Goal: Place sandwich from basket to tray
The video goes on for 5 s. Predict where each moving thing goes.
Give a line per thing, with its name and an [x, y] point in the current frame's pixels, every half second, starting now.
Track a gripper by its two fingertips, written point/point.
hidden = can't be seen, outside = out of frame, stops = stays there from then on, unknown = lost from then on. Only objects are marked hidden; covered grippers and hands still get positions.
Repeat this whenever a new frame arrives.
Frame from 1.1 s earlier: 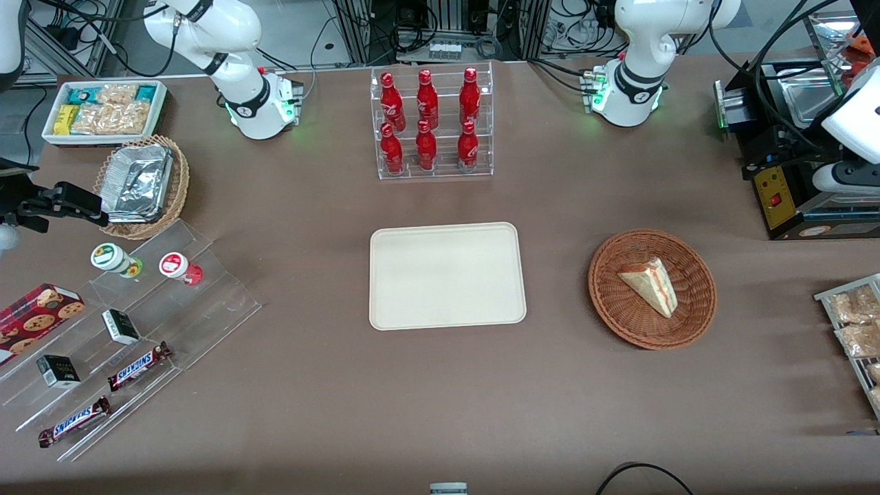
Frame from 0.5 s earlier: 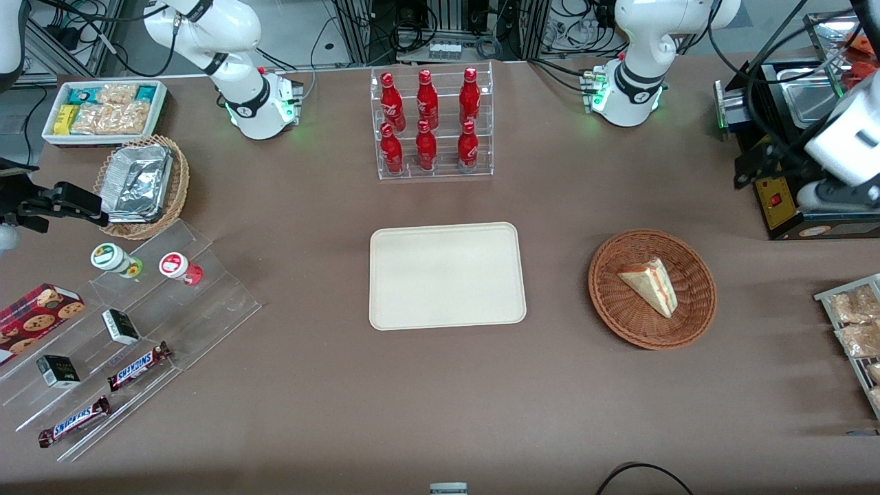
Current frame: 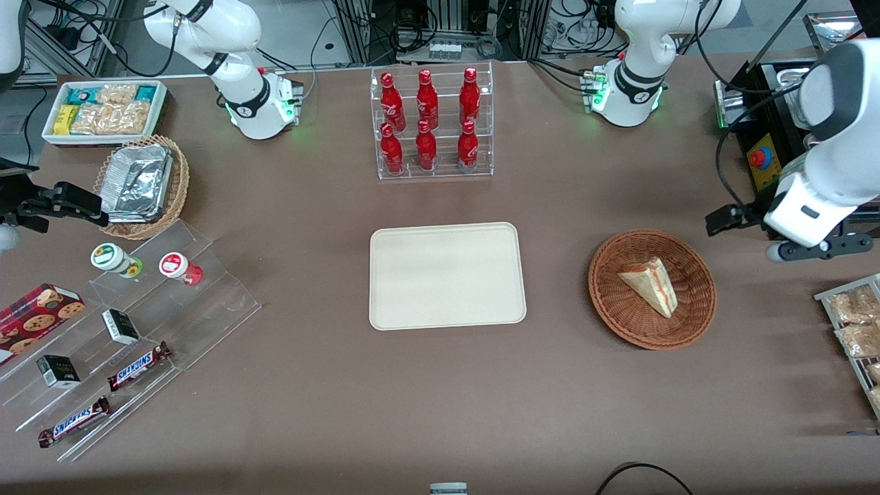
triangular sandwich: [652, 285] [652, 285] [652, 285] [652, 285] [652, 285] [652, 285] [656, 280] [654, 268] [565, 256] [475, 249] [446, 258]
gripper: [711, 231]/[760, 225] [677, 275]/[710, 253] [645, 288]/[676, 265] [640, 283]/[669, 260] [638, 280]/[666, 257] [636, 283]/[664, 262] [647, 278]/[658, 270] [659, 252]/[665, 248] [559, 229]/[566, 227] [469, 218]/[476, 218] [441, 231]/[447, 231]

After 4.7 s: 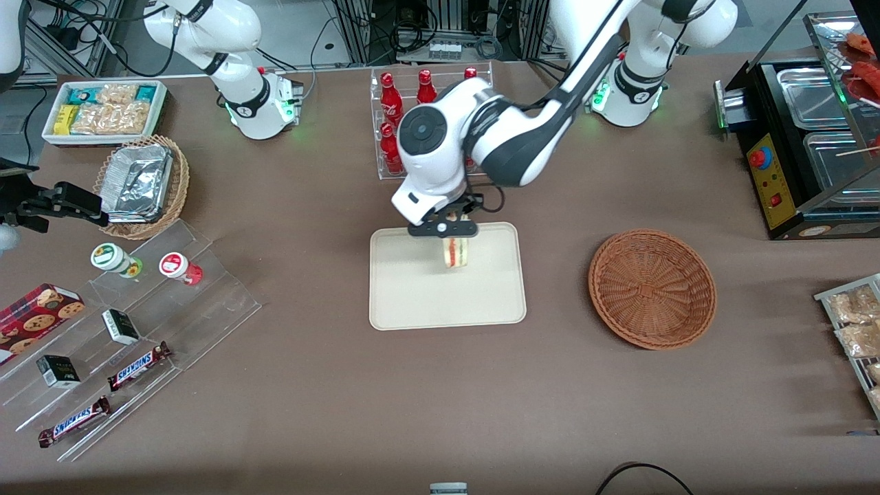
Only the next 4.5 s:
triangular sandwich: [455, 246] [441, 264] [440, 268] stops
gripper: [452, 218]/[459, 218] [438, 240]/[445, 240] [438, 248]/[444, 248] [437, 252]/[443, 252] [426, 256]/[448, 256] [462, 244]/[505, 237] [551, 225]/[599, 207] [619, 189]/[670, 171] [684, 180]/[739, 167] [700, 180]/[756, 171]

